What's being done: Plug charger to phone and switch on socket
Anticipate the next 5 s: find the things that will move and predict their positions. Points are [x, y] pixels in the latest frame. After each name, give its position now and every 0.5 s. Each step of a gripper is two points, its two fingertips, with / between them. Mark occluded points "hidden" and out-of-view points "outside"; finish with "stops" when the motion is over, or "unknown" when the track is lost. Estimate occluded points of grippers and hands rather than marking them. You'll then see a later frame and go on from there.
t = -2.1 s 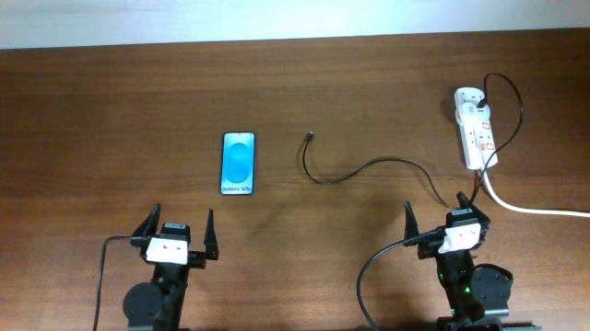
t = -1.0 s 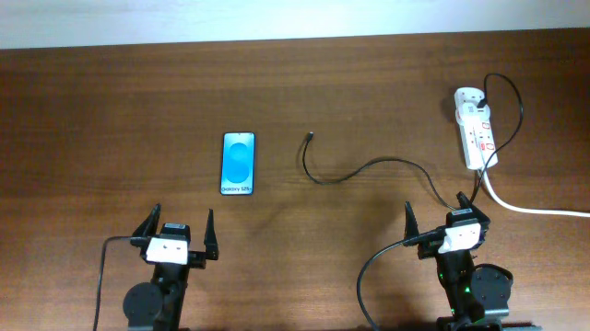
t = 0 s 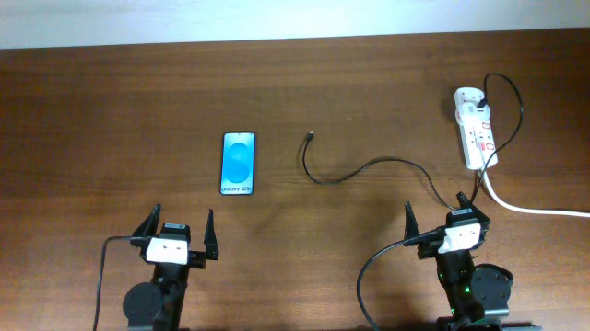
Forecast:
robot's left gripper: [160, 207]/[210, 211] [160, 207]/[210, 211] [160, 207]/[210, 211] [160, 207]/[210, 211] [160, 207]/[210, 211] [160, 207]/[210, 211] [161, 206]/[211, 211] [156, 196]/[208, 201] [156, 147]/[209, 156] [191, 117]/[235, 124] [194, 114]/[238, 121]
robot's right gripper: [408, 203]/[457, 194] [408, 203]/[457, 194] [408, 203]/[457, 194] [408, 203]/[457, 194] [408, 203]/[457, 194] [408, 203]/[457, 194] [408, 203]/[457, 194] [408, 203]/[457, 194] [408, 203]/[457, 194] [408, 202]/[456, 195] [416, 174]/[466, 169]

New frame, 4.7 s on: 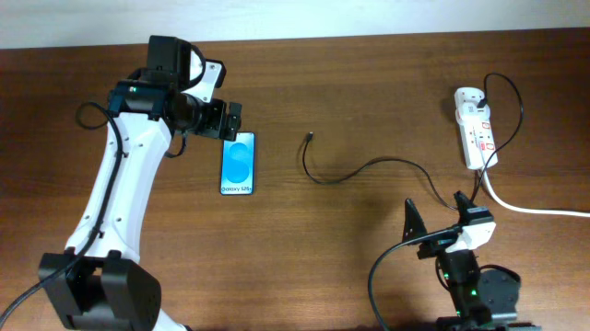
blue-screen Galaxy phone: [238, 164] [238, 164] [238, 164] [238, 164] [238, 165] [238, 165] [238, 165] [239, 154] [256, 144] [276, 136] [296, 128]
robot's left gripper: [195, 118]/[239, 125] [196, 119]/[240, 121] [221, 148]/[261, 149] [222, 161]/[261, 161] [220, 164]/[259, 165] [222, 165]/[259, 164] [223, 165]/[255, 164] [225, 150]/[256, 149] [244, 149]/[272, 136] [274, 153]/[291, 125] [293, 144]/[303, 110]
robot's right gripper: [408, 200]/[455, 193] [407, 151]/[455, 146] [371, 154]/[405, 153] stops

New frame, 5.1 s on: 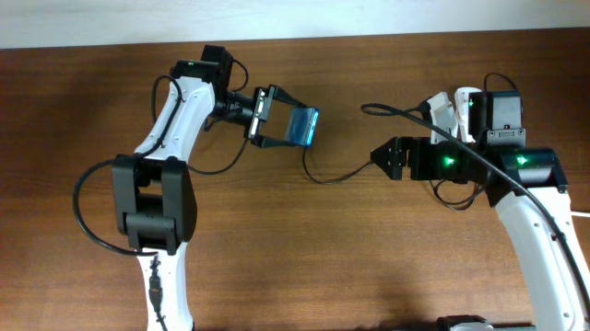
blue-screen Galaxy phone: [301, 126] [291, 132] [281, 139] [279, 143] [290, 147] [305, 153] [304, 150] [306, 145] [308, 140] [358, 127] [352, 102]
robot's left gripper: [297, 141]/[305, 106] [299, 139]/[306, 104] [271, 154]/[283, 124] [273, 157]/[284, 127] [296, 165]/[311, 135] [302, 165]/[316, 136] [300, 163]/[314, 133] [300, 162]/[314, 132] [301, 161]/[326, 125] [267, 112]/[274, 81] [269, 91]/[282, 73]
robot's right gripper: [373, 156]/[409, 156] [373, 156]/[409, 156] [316, 143]/[347, 148] [303, 137]/[331, 147] [297, 143]/[320, 154] [303, 150]/[314, 155] [311, 152]/[311, 152] [310, 151]/[311, 151] [316, 144]/[316, 144] [382, 128]/[382, 128] [418, 104]/[418, 104]

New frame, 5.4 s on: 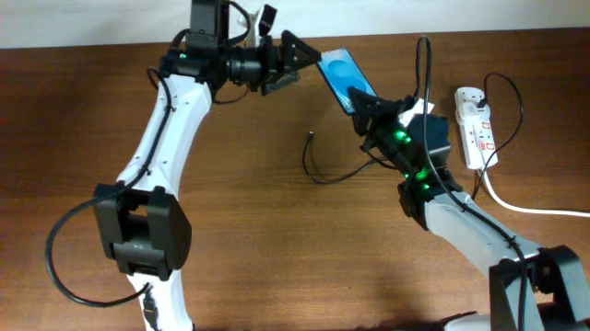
blue-screen Galaxy phone: [348, 82] [336, 74] [328, 78] [305, 75] [283, 72] [265, 71] [265, 75] [266, 75] [266, 76] [266, 76] [245, 69]
robot's left gripper: [297, 74]/[317, 55] [317, 75]/[333, 55] [319, 69]/[326, 59] [323, 65]/[325, 63] [299, 57]/[300, 56] [264, 60]/[264, 59] [265, 63]/[265, 62] [265, 63]/[266, 62] [266, 64]/[267, 63] [266, 64]/[267, 63] [255, 56]/[255, 55]
robot's right gripper: [350, 92]/[350, 92] [336, 85]/[336, 85] [329, 89]/[329, 89] [326, 88]/[326, 88] [335, 81]/[331, 100] [355, 122]/[367, 140] [357, 132]/[383, 144] [357, 132]/[395, 147] [357, 133]/[396, 147] [357, 133]/[396, 147] [356, 127]/[394, 140]

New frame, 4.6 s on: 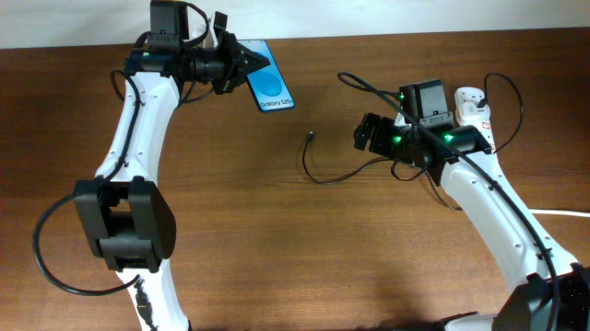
blue-screen Galaxy phone: [266, 76] [240, 67] [234, 66] [234, 66] [234, 66] [234, 66] [246, 68] [252, 65] [264, 55] [279, 52] [296, 60]
black charger cable: [419, 164] [419, 164] [419, 164] [419, 164] [419, 164] [419, 164] [430, 159] [429, 158] [413, 156] [407, 154] [407, 154]
robot's left gripper: [266, 64]/[267, 63] [244, 54]/[244, 53] [238, 53]/[239, 52] [238, 53]/[239, 52] [238, 53]/[239, 52] [238, 53]/[239, 52] [244, 54]/[244, 53] [262, 51]/[262, 51] [275, 39]/[275, 39] [288, 37]/[288, 36] [306, 44]/[306, 43]
robot's right gripper: [357, 133]/[396, 147] [352, 126]/[383, 137] [321, 124]/[336, 133] [310, 136]/[320, 143] [299, 139]/[308, 146] [299, 139]/[308, 146] [337, 127]/[337, 127] [326, 144]/[326, 144] [293, 153]/[293, 153] [294, 139]/[294, 139] [294, 139]/[294, 139]

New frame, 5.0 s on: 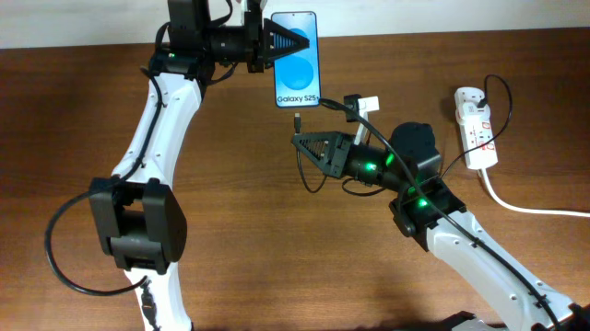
blue-screen Galaxy phone: [296, 60] [296, 61] [296, 62] [297, 62] [296, 62] [297, 62] [300, 63] [301, 63] [301, 66] [296, 85] [291, 103]
robot's left gripper: [306, 44]/[306, 43] [306, 45]/[306, 44] [306, 45]/[306, 45] [307, 46]/[307, 45] [307, 46]/[307, 46] [309, 47]/[309, 46] [311, 48]/[311, 47] [312, 48]/[312, 48] [313, 47]/[313, 47] [317, 51]/[317, 51] [301, 82]/[301, 81]
robot's right gripper: [294, 139]/[294, 139] [294, 137]/[294, 137] [294, 138]/[294, 138] [294, 138]/[294, 138] [295, 137]/[295, 137] [295, 135]/[295, 135] [296, 134]/[296, 134] [298, 134]/[298, 134] [301, 132]/[301, 132] [308, 122]/[313, 123] [313, 132]/[325, 135]

